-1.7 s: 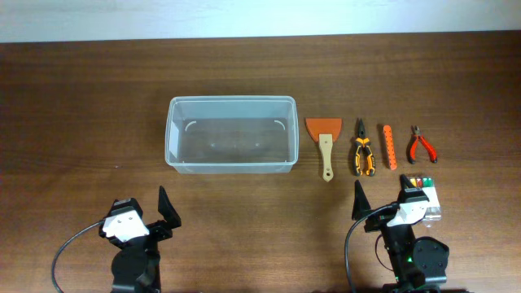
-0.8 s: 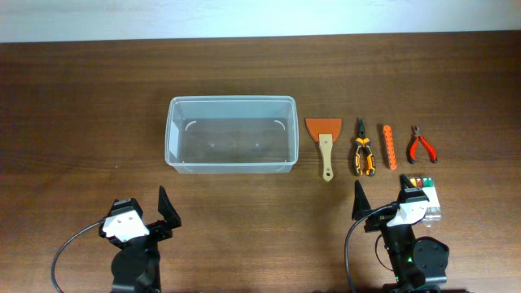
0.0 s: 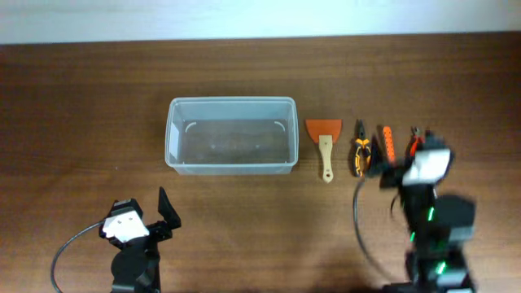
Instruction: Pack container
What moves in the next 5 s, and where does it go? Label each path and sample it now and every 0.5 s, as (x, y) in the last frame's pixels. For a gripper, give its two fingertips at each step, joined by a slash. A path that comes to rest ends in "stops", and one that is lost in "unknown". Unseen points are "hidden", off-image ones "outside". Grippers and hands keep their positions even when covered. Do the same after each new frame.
orange scraper with wooden handle: (325, 147) (325, 147) (325, 147) (325, 147) (325, 147) (325, 147) (324, 146) (326, 67) (258, 83) (229, 123) (232, 147)
robot's right gripper: (375, 140)/(423, 135) (353, 32)/(397, 23) (358, 94)/(383, 92) (321, 131)/(347, 124) (322, 154)/(345, 150) (318, 159)/(340, 156) (327, 158)/(329, 158) (328, 80)/(331, 79) (280, 99)/(282, 96) (247, 129)/(247, 126) (241, 154)/(242, 142)

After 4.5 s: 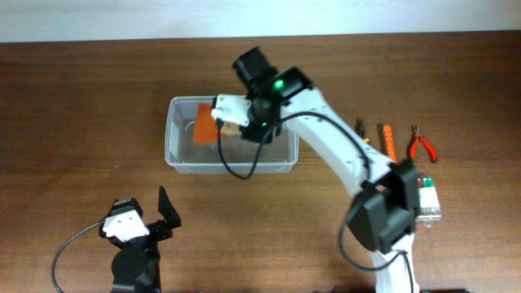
orange scraper with wooden handle: (227, 126) (232, 149) (233, 156) stops
yellow and black pliers: (364, 150) (364, 150) hidden (364, 150) (364, 150) (363, 150) (362, 150) (361, 150) (362, 148) (338, 109) (300, 85)
robot's right gripper: (246, 132)/(246, 129) (241, 157)/(242, 139) (266, 134)/(280, 112) (380, 94)/(407, 90) (360, 146)/(380, 144) (350, 165)/(366, 164) (343, 157)/(356, 157) (344, 157)/(355, 158) (351, 160)/(352, 160) (352, 130)/(354, 130) (284, 111)/(286, 109)

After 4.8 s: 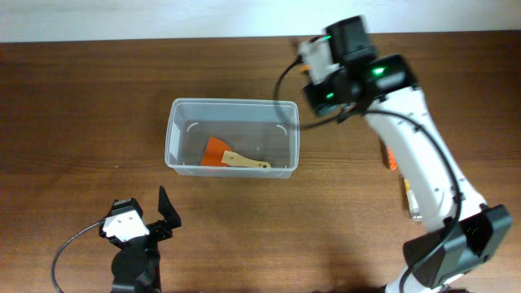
yellow and black pliers: (313, 72) (272, 111) (242, 143) (243, 151) stops
robot's right gripper: (313, 94)/(315, 92) (256, 134)/(257, 131) (253, 155)/(254, 153) (251, 168)/(257, 153) (288, 120)/(303, 108) (388, 96)/(411, 91) (384, 127)/(409, 122) (379, 147)/(399, 143) (385, 149)/(404, 147) (383, 145)/(401, 143) (381, 150)/(397, 148)

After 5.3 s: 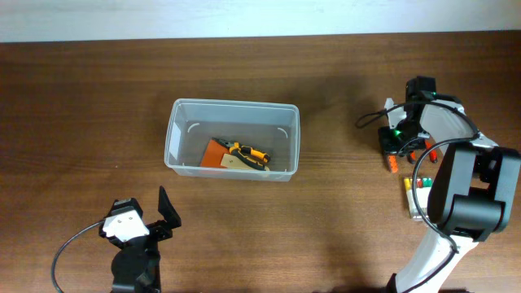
orange socket rail: (390, 151) (369, 123) (290, 128) (237, 135) (231, 140) (221, 132) stops
robot's right gripper: (386, 152)/(388, 151) (386, 90)/(388, 90) (273, 102)/(274, 99) (240, 144)/(240, 141) (238, 158)/(241, 137) (311, 100)/(327, 88) (406, 101)/(426, 99) (406, 140)/(423, 141) (404, 146)/(421, 149) (403, 148)/(419, 151) (411, 149)/(411, 149)

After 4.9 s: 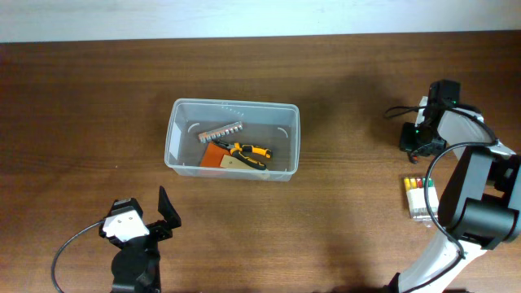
small red cutters: (421, 145) (379, 101) (337, 58) (253, 95) (236, 125) (237, 134) stops
robot's right gripper: (410, 149)/(411, 149) (413, 131)/(414, 131) (351, 55)/(352, 55) (248, 109)/(249, 108) (241, 139)/(242, 138) (241, 157)/(254, 138) (281, 63)/(324, 49) (406, 87)/(458, 91) (422, 160)/(470, 168) (406, 181)/(445, 187) (407, 186)/(445, 191)

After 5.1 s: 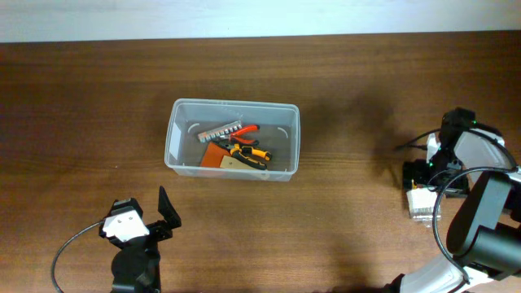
clear pack of multicoloured tools: (422, 200) (422, 200) (422, 202) (437, 165) (351, 120) (271, 113) (258, 125) (262, 138) (267, 150) (271, 145) (271, 145)
robot's right gripper: (406, 190)/(444, 195) (405, 193)/(440, 199) (412, 193)/(431, 198) (424, 170)/(444, 174) (349, 95)/(371, 89) (247, 108)/(267, 97) (246, 129)/(265, 123) (247, 133)/(267, 129) (252, 145)/(278, 140) (338, 57)/(385, 63) (402, 46)/(449, 60)

